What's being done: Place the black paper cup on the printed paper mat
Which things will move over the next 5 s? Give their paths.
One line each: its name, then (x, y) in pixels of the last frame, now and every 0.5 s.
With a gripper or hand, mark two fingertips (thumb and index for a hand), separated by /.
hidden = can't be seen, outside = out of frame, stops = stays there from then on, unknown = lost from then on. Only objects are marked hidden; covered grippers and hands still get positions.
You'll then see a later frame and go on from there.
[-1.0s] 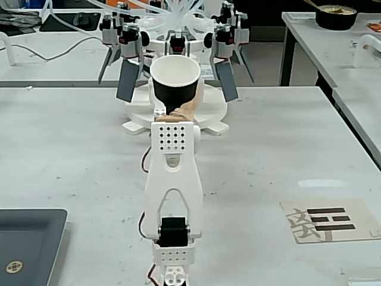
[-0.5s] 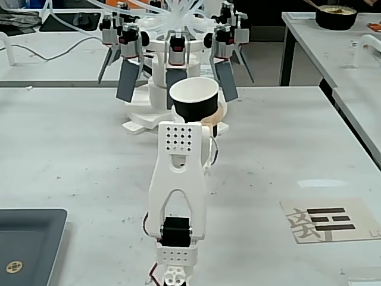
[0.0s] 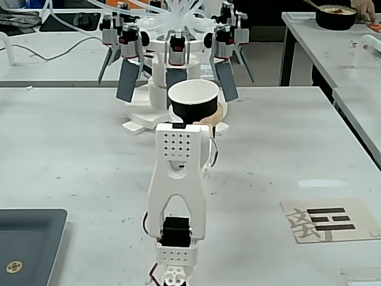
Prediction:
black paper cup: (193, 111) (193, 118) (215, 128) (237, 139) (267, 150) (304, 165) (326, 172) (337, 181) (339, 187) stops
human hand: (363, 17)/(373, 22) (370, 27)/(379, 25) outside outside outside outside outside outside outside outside outside
gripper: (200, 112)/(196, 112) (199, 120)/(194, 119) (197, 132)/(193, 132) (227, 139)/(223, 138) (272, 150)/(269, 149) (314, 166)/(311, 164) (331, 173)/(328, 171) (339, 180)/(337, 179) (340, 186)/(338, 184) (346, 199)/(323, 182) (335, 189)/(304, 166)

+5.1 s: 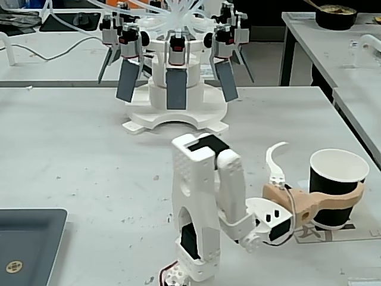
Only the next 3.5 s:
gripper: (332, 184)/(301, 161) (297, 153)/(275, 142) (231, 126)/(217, 123) (187, 125)/(175, 125) (168, 112)/(158, 112) (168, 103)/(160, 103) (183, 105)/(177, 105) (183, 106)/(181, 106)

